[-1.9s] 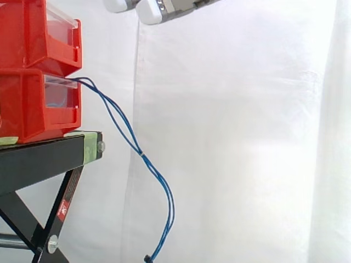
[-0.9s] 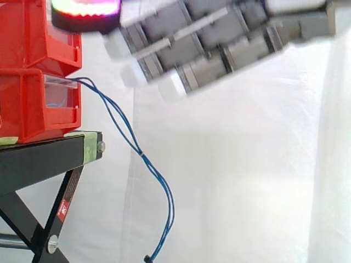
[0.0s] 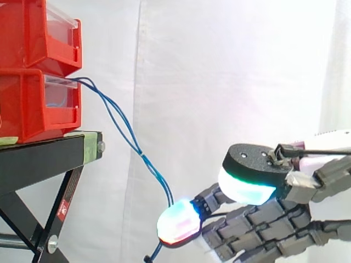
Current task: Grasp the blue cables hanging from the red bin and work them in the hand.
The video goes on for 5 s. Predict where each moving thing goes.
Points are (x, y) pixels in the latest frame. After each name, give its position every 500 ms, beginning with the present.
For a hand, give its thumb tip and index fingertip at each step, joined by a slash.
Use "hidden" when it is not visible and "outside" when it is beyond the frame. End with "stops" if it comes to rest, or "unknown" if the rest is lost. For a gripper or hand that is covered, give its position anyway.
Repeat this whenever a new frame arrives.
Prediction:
blue cable bundle: (147, 161) (147, 161) (147, 161) (147, 161) (147, 161) (147, 161) (147, 161) (147, 163) (143, 165) (141, 165) (139, 165)
five-fingered robot hand: (230, 184)/(166, 226) (228, 137)/(155, 193) (230, 114)/(164, 162) (232, 91)/(172, 131) (216, 103)/(169, 139) (197, 117)/(158, 150) (181, 120)/(142, 152) (151, 148)/(111, 183) (137, 151)/(93, 188) (129, 143)/(83, 178) (121, 134)/(74, 166)

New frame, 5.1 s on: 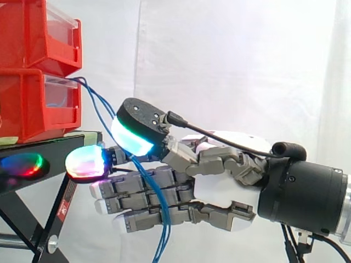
blue cable bundle: (138, 165) (134, 162) (115, 192) (90, 190) (81, 192) (84, 197) (68, 200) (45, 200) (21, 192) (53, 192) (57, 192)
five-fingered robot hand: (119, 133)/(72, 163) (89, 92)/(50, 133) (86, 151)/(47, 202) (79, 202)/(40, 244) (74, 238)/(36, 261) (70, 262)/(34, 262) outside outside (14, 262)/(0, 262) (16, 260)/(0, 262) (30, 254)/(3, 262)

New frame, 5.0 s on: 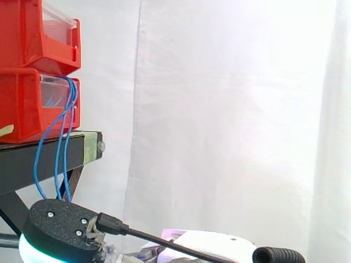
blue cable bundle: (57, 192) (81, 200) (65, 201) (59, 202) stops
five-fingered robot hand: (30, 254)/(3, 262) (60, 262)/(49, 262) (31, 262)/(29, 262) (9, 262)/(14, 262) (5, 262)/(11, 262) stops

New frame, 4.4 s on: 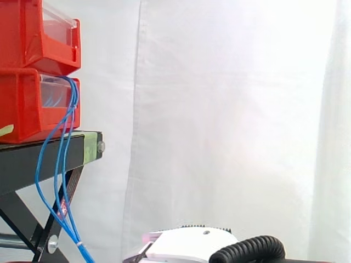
blue cable bundle: (58, 202) (59, 202) (59, 202) (59, 202) (60, 202) (60, 202) (64, 201) (87, 198) (163, 189) (199, 172) (221, 154)
five-fingered robot hand: (5, 262)/(11, 262) (5, 262)/(11, 262) (5, 262)/(11, 262) (5, 262)/(11, 262) (6, 262)/(12, 262) (7, 262)/(12, 262) (11, 262)/(16, 262) (38, 251)/(43, 256) (134, 193)/(132, 223) (176, 159)/(173, 193) (198, 134)/(194, 166)

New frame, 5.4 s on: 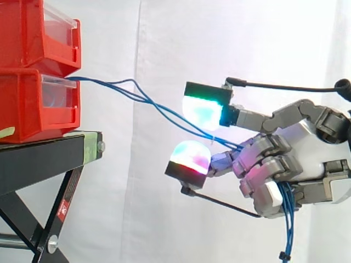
blue cable bundle: (225, 143) (240, 118) (253, 97) (257, 97) (255, 97) (255, 97) (252, 92) (246, 84) (240, 76) stops
five-fingered robot hand: (199, 118)/(192, 149) (207, 81)/(200, 110) (214, 50)/(208, 79) (218, 51)/(213, 80) (217, 54)/(213, 82) (217, 63)/(215, 85) (214, 64)/(213, 81) (208, 56)/(207, 72) (203, 48)/(201, 62) (204, 40)/(201, 62) (206, 32)/(201, 62)

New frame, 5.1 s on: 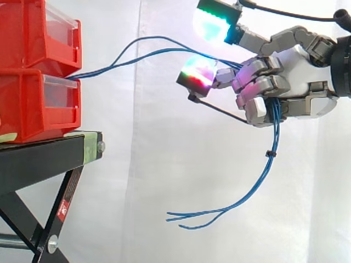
blue cable bundle: (241, 76) (240, 76) (239, 75) (238, 75) (237, 74) (238, 74) (238, 73) (239, 73) (236, 82) (233, 90) (233, 90)
five-fingered robot hand: (206, 30)/(201, 62) (204, 40)/(199, 64) (203, 51)/(197, 66) (201, 54)/(196, 66) (201, 54)/(195, 65) (201, 56)/(194, 65) (201, 51)/(194, 61) (202, 46)/(194, 57) (199, 60)/(192, 68) (196, 74)/(188, 79) (196, 75)/(188, 80)

